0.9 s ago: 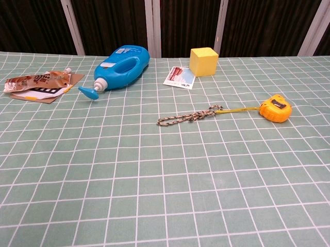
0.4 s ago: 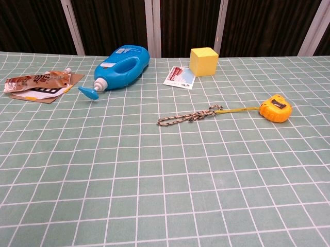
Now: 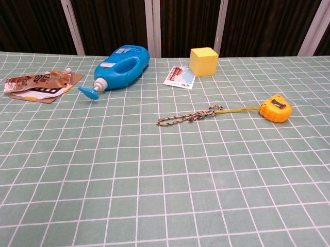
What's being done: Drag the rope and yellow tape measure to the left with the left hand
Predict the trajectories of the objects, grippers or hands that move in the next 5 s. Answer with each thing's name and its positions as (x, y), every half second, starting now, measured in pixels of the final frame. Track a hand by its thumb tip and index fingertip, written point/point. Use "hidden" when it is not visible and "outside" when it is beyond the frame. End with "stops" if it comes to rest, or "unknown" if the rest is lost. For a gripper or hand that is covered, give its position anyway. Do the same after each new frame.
yellow tape measure: (274, 109) (274, 109) (274, 109) (274, 109) (274, 109) (274, 109) (274, 109) (274, 109) (274, 109) (273, 109) (246, 109)
braided patterned rope: (192, 116) (192, 116) (192, 116) (192, 116) (192, 116) (192, 116) (192, 116) (192, 116) (192, 116) (189, 112) (164, 93)
left robot hand: outside (8, 72)/(1, 47) (84, 98)/(93, 79) (134, 111)/(142, 97) (153, 121)/(158, 111) (161, 123)/(164, 115) (166, 128)/(169, 120) (163, 127)/(167, 121) (160, 125)/(162, 121) (156, 113)/(157, 111) (128, 85)/(131, 82)

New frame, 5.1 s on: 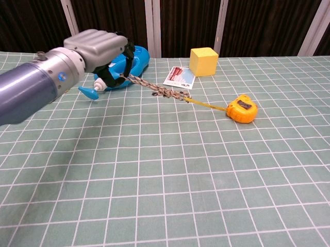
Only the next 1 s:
yellow tape measure: (241, 109) (175, 111) (109, 116)
braided patterned rope: (159, 90) (89, 76) (15, 81)
left robot hand: (123, 79)/(125, 77) (48, 57)/(52, 54) outside

